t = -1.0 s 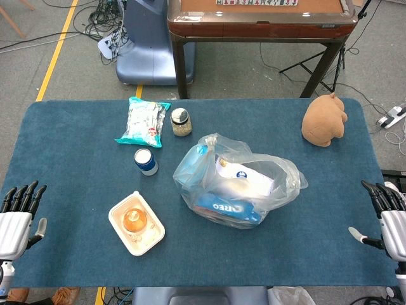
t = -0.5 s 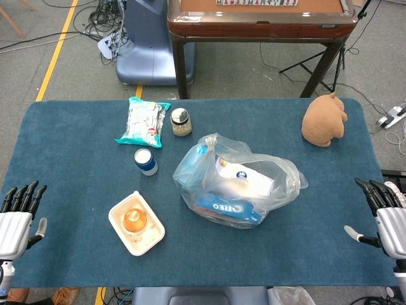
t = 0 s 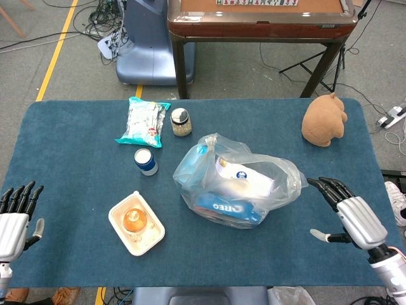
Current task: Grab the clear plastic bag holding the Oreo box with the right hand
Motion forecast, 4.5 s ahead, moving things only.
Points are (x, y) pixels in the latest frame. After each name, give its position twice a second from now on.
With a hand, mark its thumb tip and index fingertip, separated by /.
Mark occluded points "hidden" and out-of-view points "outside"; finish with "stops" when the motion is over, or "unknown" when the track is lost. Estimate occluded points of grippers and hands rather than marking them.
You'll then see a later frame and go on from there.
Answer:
clear plastic bag with Oreo box: (235, 182) (233, 182) (232, 183) (230, 183) (227, 184) (222, 184) (220, 185) (221, 186) (221, 187) (221, 178)
left robot hand: (41, 219)/(43, 186) (38, 220)/(40, 187) (37, 221)/(38, 188) (35, 221)/(36, 188) (34, 222)/(34, 188) (33, 222)/(33, 189) (32, 223)/(32, 189) (30, 224)/(29, 190) (33, 224)/(32, 190) (34, 224)/(34, 190)
right robot hand: (311, 231)/(308, 180) (282, 231)/(268, 180) (261, 222)/(245, 171) (241, 213)/(225, 160) (217, 214)/(202, 158) (200, 211)/(183, 154) (186, 202)/(166, 161) (179, 192)/(162, 180) (211, 180)/(212, 189) (202, 135)/(224, 156)

